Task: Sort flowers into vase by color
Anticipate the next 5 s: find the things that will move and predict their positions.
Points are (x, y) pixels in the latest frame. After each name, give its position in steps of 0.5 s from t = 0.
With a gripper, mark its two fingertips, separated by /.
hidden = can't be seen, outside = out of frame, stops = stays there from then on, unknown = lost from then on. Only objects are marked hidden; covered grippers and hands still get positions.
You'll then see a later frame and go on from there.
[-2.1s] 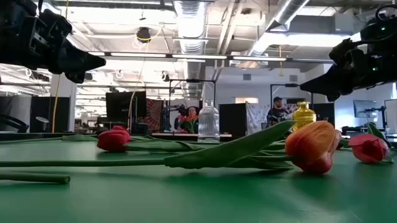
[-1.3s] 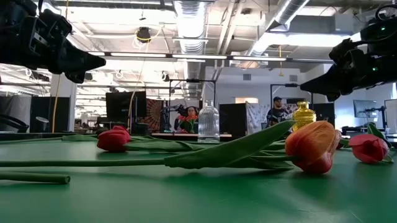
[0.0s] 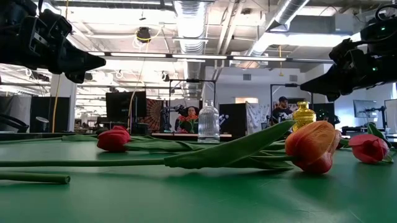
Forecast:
red tulip: (374, 144) (374, 144) (374, 144) (374, 144) (374, 144) (374, 144) (374, 144) (370, 143) (366, 143) (352, 123) (296, 38)
robot's left gripper: (104, 63)/(104, 63) (105, 64)/(105, 64) (107, 65)/(107, 65) (110, 49)/(110, 48) (123, 35)/(124, 26) (166, 47)/(168, 41) (186, 54)/(188, 48) stops
robot's right gripper: (301, 89)/(301, 90) (301, 89)/(301, 90) (300, 87)/(300, 88) (298, 56)/(297, 57) (297, 40)/(297, 41) (364, 70)/(353, 76) outside/(371, 111) outside/(380, 138) outside/(379, 152) (382, 141)/(379, 141) (294, 42)/(293, 43)

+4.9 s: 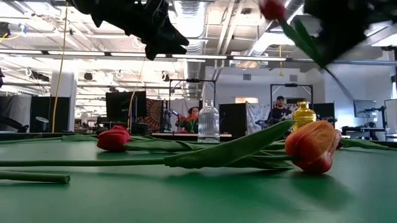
red tulip: (306, 45) (253, 11) (235, 24) (220, 36) (219, 39) (218, 41) (215, 48) (211, 67) (208, 75) (207, 80) (205, 84)
robot's left gripper: (186, 52)/(189, 46) (179, 61)/(184, 57) (169, 56)/(173, 49) (156, 60)/(160, 52) (156, 60)/(160, 52) (156, 60)/(160, 53) (156, 60)/(160, 52) (156, 60)/(160, 52) (155, 63)/(159, 56) stops
robot's right gripper: (318, 67)/(317, 68) outside (221, 16)/(221, 17) (218, 34)/(218, 34) (218, 37)/(218, 38) (217, 37)/(217, 38) (211, 48)/(212, 48) (206, 70)/(208, 72) (214, 71)/(219, 76) (237, 51)/(238, 61) (261, 27)/(256, 43)

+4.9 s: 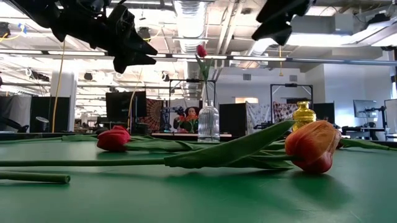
red tulip: (186, 144) (186, 144) (186, 144) (186, 144) (187, 143) (187, 142) (193, 92) (213, 43) (217, 12) (205, 11) (213, 17)
robot's left gripper: (156, 62)/(158, 55) (155, 65)/(157, 56) (151, 69)/(152, 60) (149, 71)/(149, 63) (149, 72)/(149, 64) (149, 73)/(150, 65) (149, 73)/(150, 66) stops
robot's right gripper: (260, 22)/(256, 40) (248, 86)/(245, 95) (228, 137)/(227, 139) (228, 141)/(227, 141) (237, 164)/(236, 162) (233, 151)/(232, 151) (221, 95)/(221, 95) (233, 52)/(233, 52) (220, 6)/(220, 6) (202, 12)/(202, 13) (216, 24)/(216, 24)

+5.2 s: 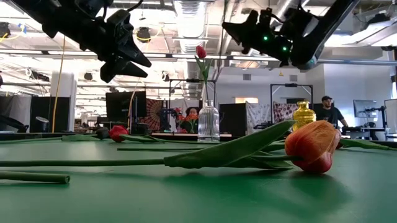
red tulip: (223, 19) (214, 30) (210, 36) (207, 44) (204, 56) (200, 79) stops
robot's left gripper: (148, 76)/(151, 67) (148, 76)/(151, 67) (147, 75)/(151, 67) (147, 76)/(150, 67) (147, 76)/(150, 67) (147, 76)/(150, 66) (147, 74)/(149, 65) (158, 85)/(160, 78) (173, 130)/(173, 131) (168, 141)/(167, 143) (162, 144)/(162, 145)
robot's right gripper: (224, 24)/(224, 24) (214, 37)/(214, 37) (210, 47)/(210, 47) (208, 54)/(208, 54) (205, 63)/(206, 64) (204, 66)/(205, 69) (208, 60)/(211, 63) (234, 29)/(233, 38) (245, 9)/(241, 23) (244, 9)/(242, 23) (250, 12)/(245, 20)

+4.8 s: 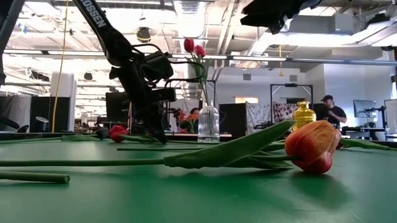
red tulip: (156, 139) (151, 130) (185, 63) (221, 4) (222, 0) (223, 1) (224, 1) (225, 1) (242, 2) (235, 9) (226, 32)
robot's left gripper: (163, 143)/(164, 144) (163, 131)/(163, 131) (191, 66)/(191, 66) outside outside (230, 2)/(230, 2) outside outside outside outside (174, 21)/(178, 10)
robot's right gripper: (245, 13)/(242, 23) (260, 7)/(256, 13) (254, 21)/(250, 17) (256, 6)/outside (247, 3)/outside (242, 10)/(241, 1) (241, 8)/(240, 4) (241, 8)/(241, 7) outside (230, 11)/(230, 12) (221, 45)/(222, 45)

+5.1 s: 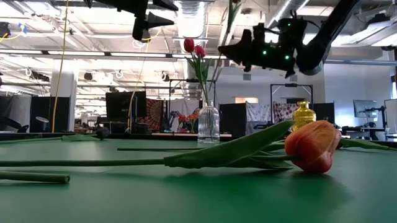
red tulip: (225, 37) (221, 45) (218, 61) (218, 74) (217, 78) stops
robot's left gripper: (174, 22)/(178, 11) (175, 20)/(179, 8) (175, 20)/(179, 8) (175, 21)/(179, 8) (175, 20)/(179, 8) (176, 24)/(179, 11) (176, 30)/(178, 18) (193, 61)/(192, 53) (205, 124)/(203, 123) (222, 148)/(224, 151) (219, 155)/(220, 157)
robot's right gripper: (220, 49)/(220, 49) (215, 55)/(215, 56) (213, 67)/(213, 68) (213, 69)/(215, 72) (212, 77)/(216, 83) (232, 78)/(234, 81) (260, 70)/(262, 77) (293, 49)/(292, 63) (336, 33)/(326, 48) (355, 22)/(340, 39) (345, 24)/(335, 37)

